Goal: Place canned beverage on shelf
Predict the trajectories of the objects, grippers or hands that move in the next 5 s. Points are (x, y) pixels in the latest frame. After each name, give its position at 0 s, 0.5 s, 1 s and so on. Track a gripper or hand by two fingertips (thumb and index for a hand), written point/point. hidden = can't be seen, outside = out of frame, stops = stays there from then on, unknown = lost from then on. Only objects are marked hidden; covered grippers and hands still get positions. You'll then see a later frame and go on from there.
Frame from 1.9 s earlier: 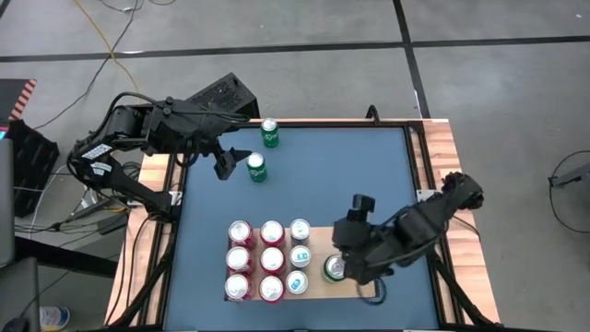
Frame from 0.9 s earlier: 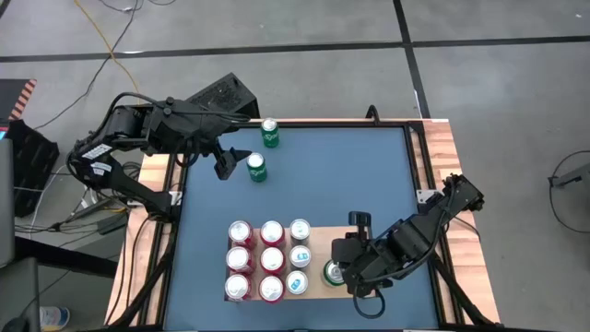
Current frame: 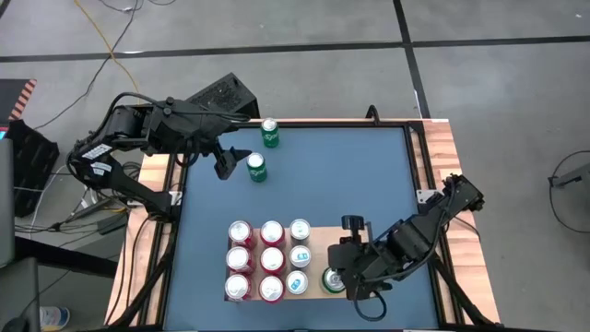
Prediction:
robot's left gripper: (240, 129)/(252, 152) (242, 125)/(253, 147) (255, 114)/(264, 134) (266, 115)/(276, 130) (257, 120)/(262, 138) (255, 142)/(260, 158) (254, 145)/(261, 161) (254, 146)/(262, 162) (255, 145)/(263, 161) (250, 154)/(259, 169) (251, 153)/(260, 163)
robot's right gripper: (333, 260)/(333, 251) (326, 212)/(327, 200) (324, 172)/(325, 150) (323, 157)/(319, 136) (317, 152)/(312, 134) (312, 135)/(310, 119) (313, 136)/(311, 120) (312, 134)/(311, 118) (313, 134)/(311, 118) (310, 134)/(309, 118) (307, 136)/(306, 121)

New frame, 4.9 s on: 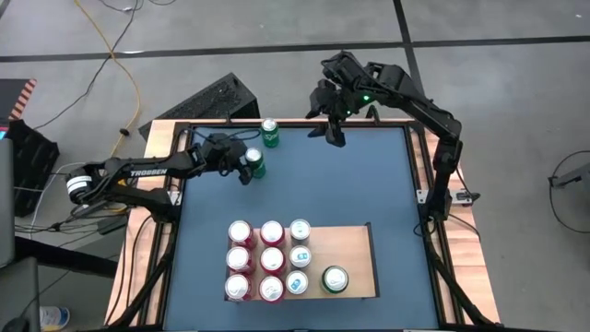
green soda can: (255, 163) (264, 151) (283, 147) (310, 173) (310, 182) (303, 184) (299, 184) (298, 183) (299, 184) (301, 188) (301, 193)
robot's left gripper: (251, 152)/(260, 164) (256, 144)/(265, 154) (271, 131)/(280, 147) (312, 162)/(317, 182) (305, 162)/(311, 186) (302, 170)/(305, 193) (298, 168)/(298, 191) (298, 168)/(298, 191) (300, 173)/(300, 195) (302, 173)/(302, 195) (302, 181)/(299, 204)
robot's right gripper: (308, 135)/(306, 120) (322, 129)/(320, 111) (348, 143)/(344, 124) (358, 143)/(357, 124) (353, 177)/(347, 155) (334, 200)/(328, 176) (317, 197)/(309, 165) (304, 196)/(295, 165) (304, 197)/(295, 168) (305, 196)/(296, 168) (311, 205)/(299, 181)

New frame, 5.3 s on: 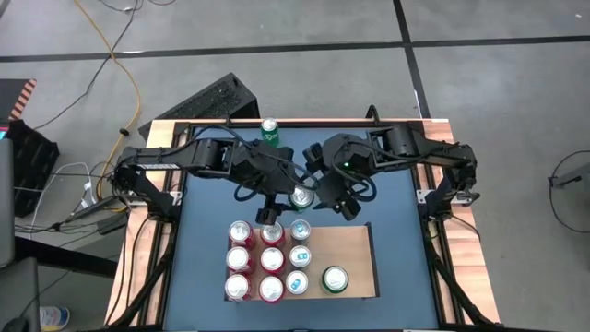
green soda can: (301, 196) (301, 197) (316, 188) (316, 187) (314, 186) (312, 183) (312, 180) (312, 177) (316, 176) (324, 177) (334, 198)
robot's left gripper: (303, 186)/(298, 208) (304, 187)/(298, 210) (318, 173)/(314, 198) (318, 173)/(314, 199) (317, 175)/(312, 200) (315, 168)/(311, 193) (312, 159)/(311, 185) (313, 159)/(311, 185) (312, 157)/(310, 185) (291, 136)/(295, 172) (284, 136)/(288, 172)
robot's right gripper: (313, 208)/(298, 185) (320, 212)/(304, 188) (334, 209)/(318, 181) (322, 200)/(307, 173) (329, 205)/(310, 181) (324, 184)/(313, 159) (323, 187)/(312, 161) (318, 191)/(306, 167) (316, 188)/(307, 169) (325, 190)/(314, 172) (335, 203)/(328, 185)

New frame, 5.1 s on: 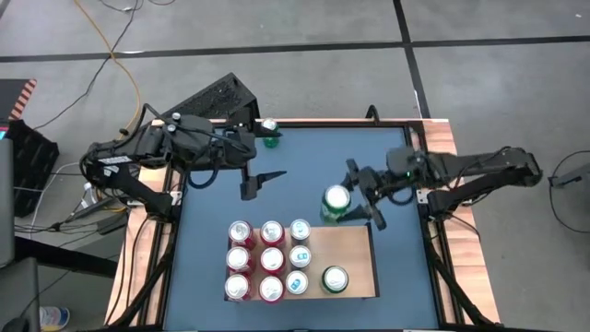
green soda can: (336, 203) (332, 219) (334, 228) (332, 236) (330, 243) (330, 246) (331, 247) stops
robot's left gripper: (283, 135)/(287, 170) (271, 125)/(277, 161) (269, 126)/(275, 161) (268, 124)/(275, 159) (268, 124)/(275, 159) (268, 124)/(275, 159) (268, 124)/(275, 159) (268, 124)/(275, 159) (268, 124)/(275, 159) (268, 124)/(275, 159) (256, 110)/(269, 143)
robot's right gripper: (335, 214)/(328, 196) (331, 233)/(326, 214) (333, 240)/(329, 222) (332, 248)/(327, 230) (331, 253)/(326, 236) (330, 258)/(326, 241) (333, 261)/(328, 244) (334, 264)/(328, 241) (339, 264)/(334, 240) (353, 260)/(345, 235) (337, 183)/(339, 157)

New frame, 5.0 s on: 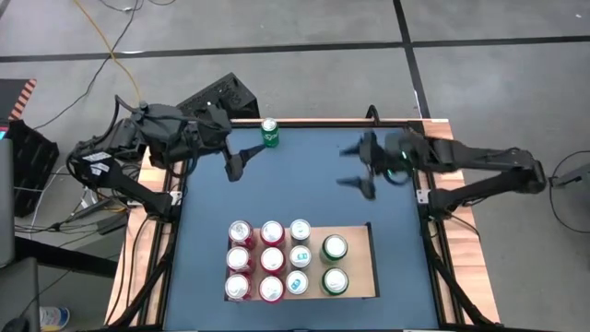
hand on the left: outside outside outside (181, 322)/(177, 281) (189, 314)/(182, 278) (198, 320)/(191, 285) (205, 325)/(198, 292) (206, 324)/(197, 294) (201, 319)/(189, 291) (192, 317)/(180, 291) outside
robot's left gripper: (256, 110)/(269, 143) (247, 83)/(263, 109) (253, 70)/(261, 91) (235, 71)/(240, 88) (238, 89)/(242, 103) (242, 112)/(245, 126) (253, 112)/(253, 127) (254, 117)/(254, 132) (231, 111)/(241, 125) (222, 93)/(233, 107) (255, 98)/(257, 120)
robot's right gripper: (337, 183)/(339, 157) (326, 136)/(330, 113) (333, 140)/(335, 115) (326, 135)/(330, 112) (324, 129)/(330, 108) (327, 120)/(335, 101) (321, 117)/(331, 101) (315, 116)/(324, 101) (314, 118)/(323, 102) stops

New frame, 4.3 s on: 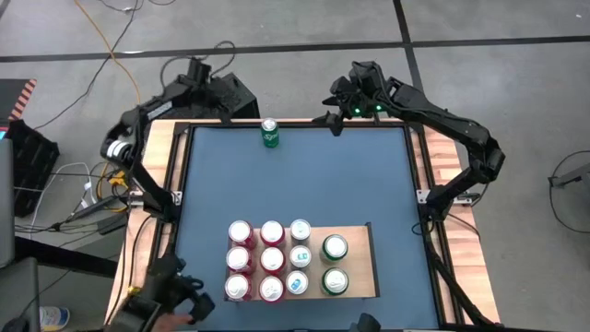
hand on the right: outside outside outside (323, 330)/(328, 314) (305, 330)/(308, 311) (305, 330)/(308, 315) (304, 330)/(308, 320) (305, 330)/(310, 320) (311, 330)/(316, 321) (311, 330)/(316, 318) (311, 330)/(316, 315)
robot's left gripper: (219, 99)/(233, 111) (244, 88)/(249, 109) (260, 95)/(264, 116) (239, 77)/(247, 100) (223, 85)/(233, 106) (223, 88)/(233, 108) (221, 91)/(231, 111) stops
robot's right gripper: (313, 118)/(323, 103) (314, 119)/(323, 102) (313, 126)/(318, 109) (290, 120)/(293, 101) (273, 132)/(279, 115) (270, 133)/(279, 117) (270, 141)/(279, 125) (272, 139)/(281, 124) (277, 147)/(286, 131) (279, 141)/(288, 127) (277, 141)/(285, 126)

